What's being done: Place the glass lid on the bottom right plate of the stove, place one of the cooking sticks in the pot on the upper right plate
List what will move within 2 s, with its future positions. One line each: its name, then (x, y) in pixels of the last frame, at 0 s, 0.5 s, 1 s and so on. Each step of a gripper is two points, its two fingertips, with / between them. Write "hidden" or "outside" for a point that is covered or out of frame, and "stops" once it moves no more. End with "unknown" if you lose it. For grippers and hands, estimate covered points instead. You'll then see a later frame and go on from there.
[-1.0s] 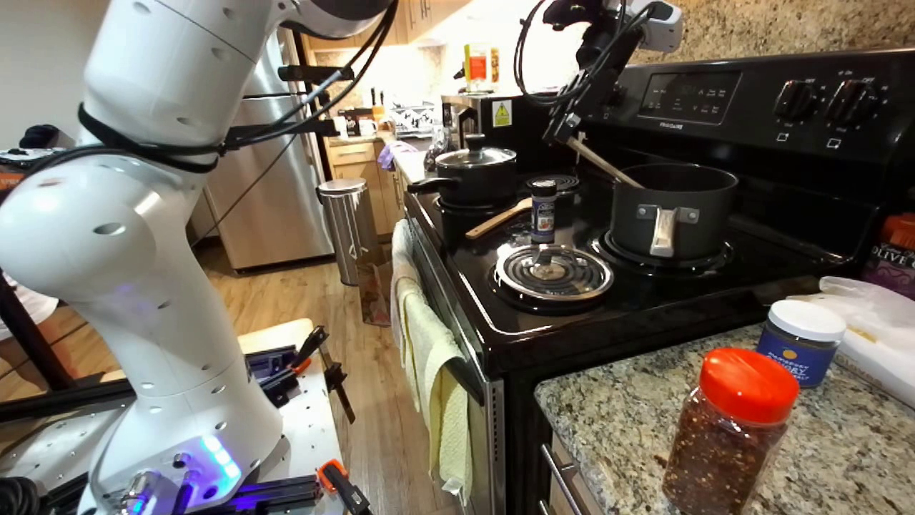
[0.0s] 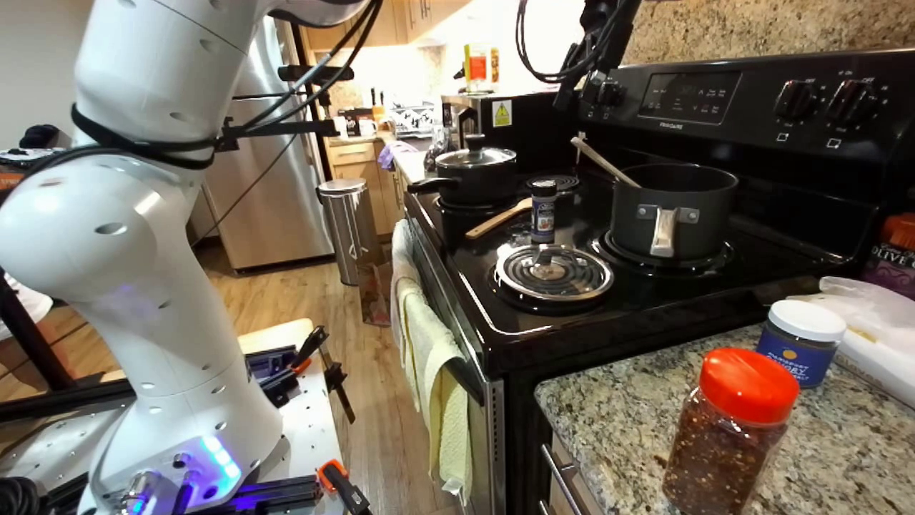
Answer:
gripper: (584, 101)/(561, 109) (605, 77)/(584, 82) (573, 88)/(557, 94) (527, 110)/(515, 110) (496, 152)/(487, 145)

